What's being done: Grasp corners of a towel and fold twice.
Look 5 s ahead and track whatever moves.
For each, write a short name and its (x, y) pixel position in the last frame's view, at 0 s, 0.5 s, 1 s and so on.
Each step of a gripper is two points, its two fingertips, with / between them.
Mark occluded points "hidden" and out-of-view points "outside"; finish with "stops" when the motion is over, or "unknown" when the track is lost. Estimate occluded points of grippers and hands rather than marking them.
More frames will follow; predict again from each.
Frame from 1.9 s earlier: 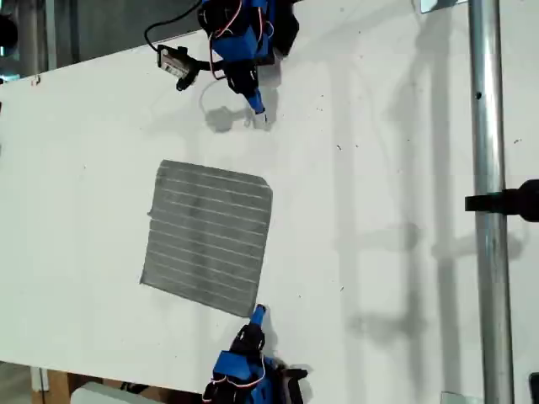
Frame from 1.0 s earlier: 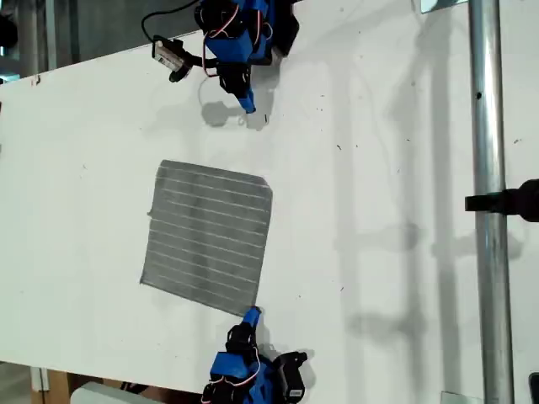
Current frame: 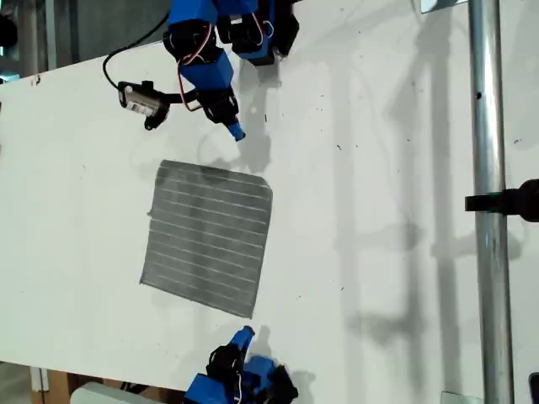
gray striped towel: (207, 237) (207, 237) (207, 237) (207, 236) (207, 236) (206, 234) (205, 233) (206, 233) (206, 232) (206, 231) (218, 229)
robot's left gripper: (249, 324)/(249, 324) (239, 327)/(239, 327) (241, 330)/(241, 330) (242, 330)/(242, 330) (242, 329)/(242, 330) (245, 325)/(245, 325) (230, 308)/(228, 315) (226, 304)/(219, 327) (236, 302)/(231, 322) (242, 294)/(241, 297) (248, 290)/(247, 291)
robot's right gripper: (237, 139)/(237, 139) (230, 172)/(229, 172) (240, 177)/(227, 160) (251, 181)/(238, 166) (253, 181)/(243, 170) (254, 183)/(254, 183) (255, 183)/(254, 183) (256, 181)/(256, 181) (258, 181)/(258, 181) (257, 181)/(257, 181) (261, 179)/(261, 178)

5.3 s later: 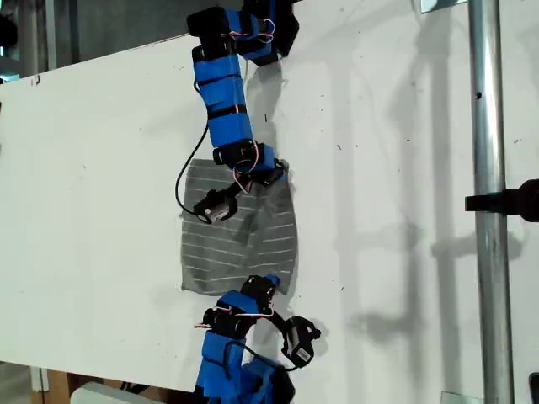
gray striped towel: (238, 227) (256, 231) (222, 230) (197, 228) (207, 227) (209, 228) (214, 230) (218, 233) stops
robot's left gripper: (276, 280)/(276, 281) (284, 279)/(283, 280) (211, 283)/(211, 283) (176, 286)/(176, 287) (205, 281)/(205, 281) (210, 281)/(210, 282) (203, 298)/(202, 306) (224, 306)/(223, 314) (227, 307)/(226, 313) (229, 302)/(228, 309) (228, 301)/(227, 308)
robot's right gripper: (281, 174)/(281, 174) (276, 176)/(276, 176) (212, 175)/(212, 174) (170, 167)/(170, 166) (210, 170)/(210, 170) (216, 169)/(215, 167) (207, 150)/(203, 136) (204, 121)/(203, 105) (207, 137)/(205, 123) (221, 169)/(219, 154) (230, 179)/(227, 165)

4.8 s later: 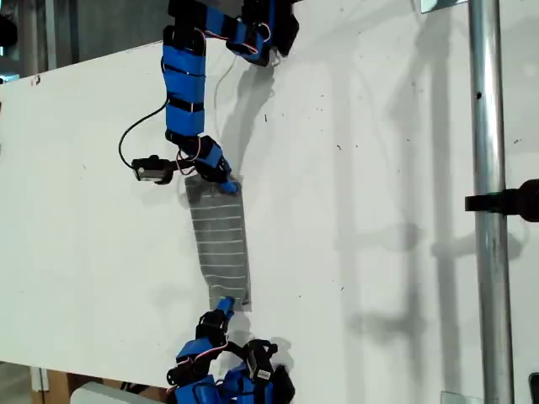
gray striped towel: (220, 237) (220, 234) (221, 229) (218, 224) (213, 215) stops
robot's left gripper: (228, 301)/(227, 308) (228, 301)/(227, 308) (230, 304)/(229, 311) (231, 304)/(229, 310) (230, 304)/(229, 310) (229, 305)/(228, 311) (239, 304)/(238, 309) (262, 303)/(262, 304) stops
robot's right gripper: (227, 176)/(224, 162) (229, 181)/(229, 179) (213, 170)/(213, 170) (198, 169)/(198, 168) (201, 156)/(201, 156) (189, 137)/(187, 115) (208, 97)/(214, 76) (249, 106)/(250, 103) (225, 113)/(226, 100) (184, 128)/(176, 105) (177, 141)/(167, 119)

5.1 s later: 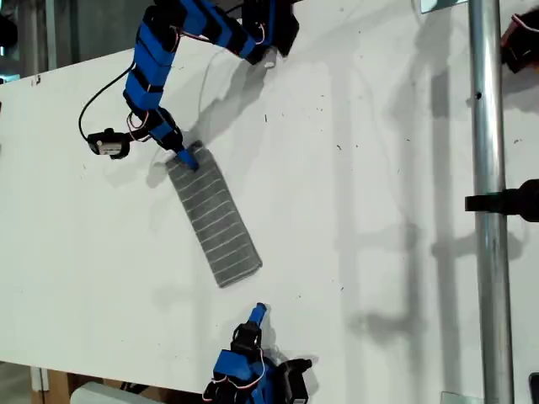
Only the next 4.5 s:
gray striped towel: (213, 215) (214, 216) (211, 209) (211, 187) (233, 148) (237, 163) (237, 168) stops
robot's right gripper: (179, 144)/(169, 121) (188, 160)/(178, 143) (190, 161)/(189, 161) (186, 143)/(186, 143) (223, 98)/(223, 97) (222, 152)/(222, 152) (196, 185)/(197, 165) (188, 141)/(188, 141) (230, 109)/(231, 109) (237, 104)/(239, 101)

